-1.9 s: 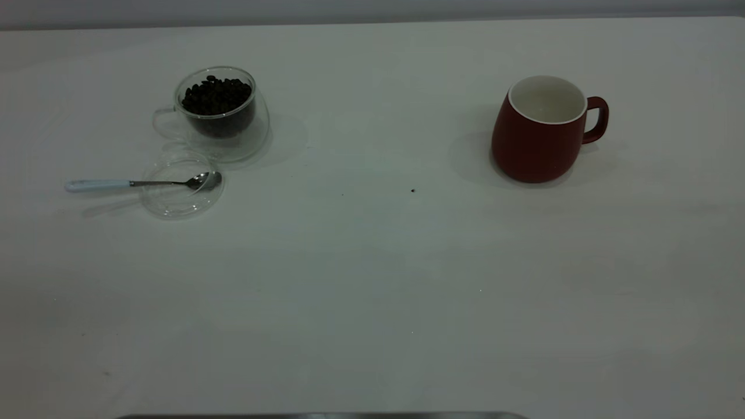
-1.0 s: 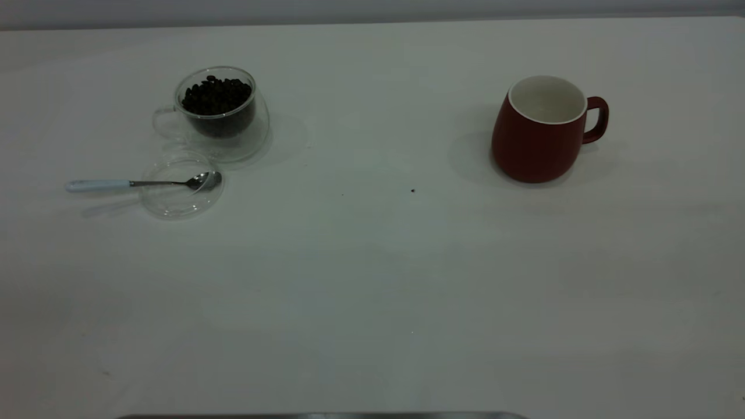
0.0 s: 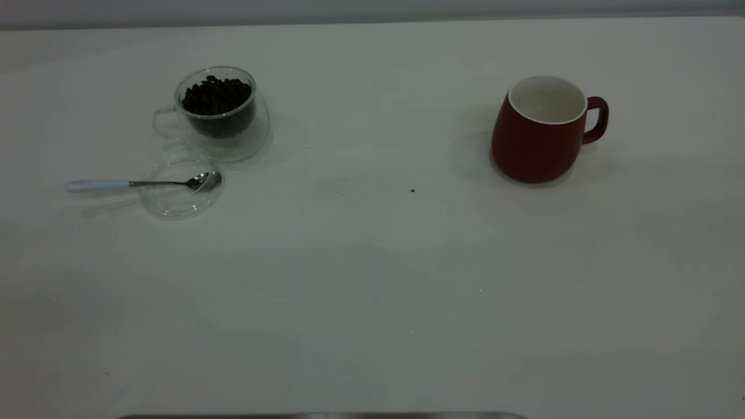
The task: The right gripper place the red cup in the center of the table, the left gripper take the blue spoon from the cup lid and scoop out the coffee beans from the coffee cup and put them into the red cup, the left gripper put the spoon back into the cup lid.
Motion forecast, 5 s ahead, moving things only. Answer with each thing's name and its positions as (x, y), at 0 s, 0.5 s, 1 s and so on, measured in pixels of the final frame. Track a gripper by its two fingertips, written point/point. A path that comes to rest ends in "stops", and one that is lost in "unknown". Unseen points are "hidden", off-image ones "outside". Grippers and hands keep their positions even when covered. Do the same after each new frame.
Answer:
red cup: (542, 128) (542, 128) (542, 128) (542, 128) (542, 128) (515, 128) (445, 140) (389, 145) (383, 142) stops
robot's right gripper: outside outside outside (683, 128)/(699, 89) (607, 135)/(617, 98) (562, 146)/(567, 107) (477, 161)/(477, 119) (413, 143)/(424, 101) outside outside outside

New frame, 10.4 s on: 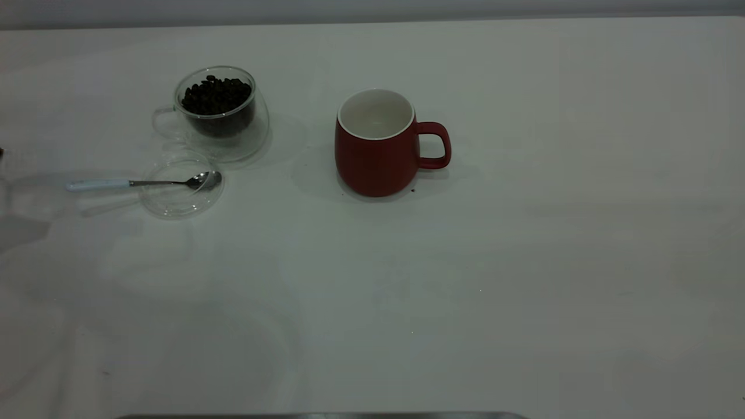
robot's left gripper: outside/(6, 164) (46, 195)/(62, 166) (75, 211)/(87, 179) (91, 204)/(98, 171) (92, 202)/(98, 169) (113, 200)/(120, 171) (123, 195)/(131, 164) (123, 196)/(131, 162) (121, 202)/(130, 171) (121, 207)/(130, 175) (124, 195)/(128, 181)

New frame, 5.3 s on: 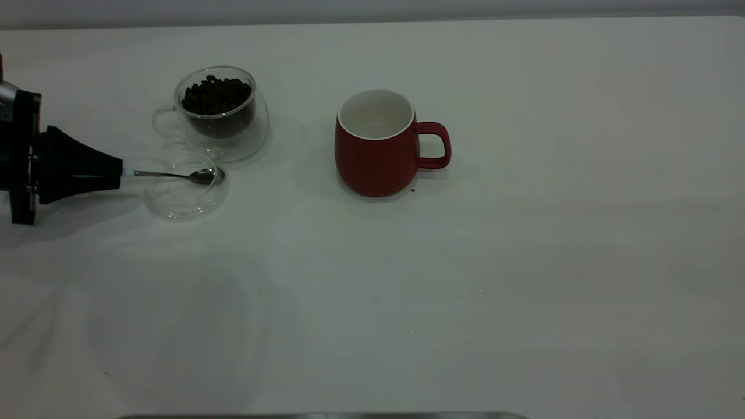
blue-handled spoon: (147, 173) (133, 170) (116, 121) (123, 24) (164, 48) (167, 60) (163, 80) (154, 79) (150, 73) (139, 74) (139, 68)
robot's left gripper: (126, 183)/(128, 176) (103, 175)/(106, 169) (64, 101)/(65, 94) (89, 15)/(90, 11) (137, 35)/(140, 35) (150, 55)/(153, 55) (153, 76)/(157, 74) (139, 77)/(143, 71) (144, 69)/(148, 63) (111, 67)/(114, 60) (120, 71)/(122, 64)

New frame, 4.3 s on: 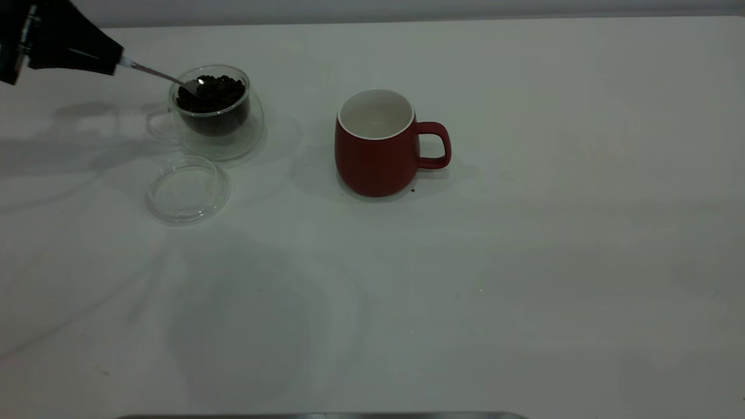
blue-handled spoon: (142, 68) (138, 76) (141, 58) (149, 49) (207, 47) (260, 52) (299, 63) (320, 76) (316, 71) (285, 30) (165, 27)
robot's left gripper: (120, 64)/(124, 57) (120, 78)/(123, 70) (118, 62)/(119, 54) (128, 54)/(130, 46) (191, 51)/(193, 43) (237, 54)/(239, 46) (286, 63)/(289, 55) (297, 75)/(299, 69) (297, 74)/(298, 73) (290, 46)/(292, 43) (114, 1)/outside

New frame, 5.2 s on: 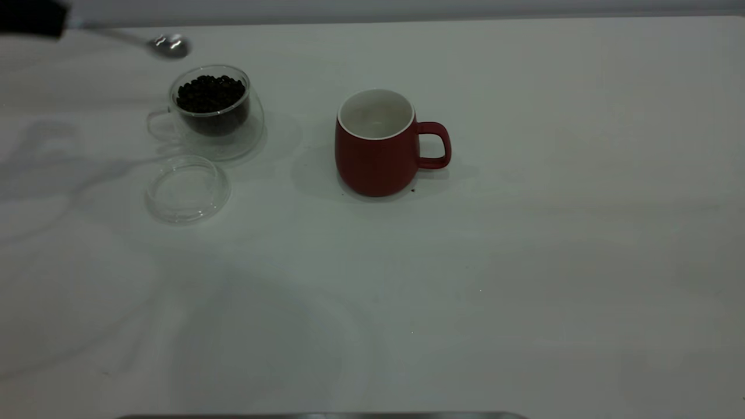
blue-handled spoon: (111, 33) (88, 113) (115, 149) (132, 173) (155, 171) (152, 177) (154, 187) stops
robot's left gripper: (60, 37)/(62, 29) (49, 117)/(51, 109) (90, 152)/(92, 146) (104, 175)/(106, 169) (130, 174)/(133, 167) (119, 189)/(134, 163) (38, 170)/(67, 149) outside outside outside outside

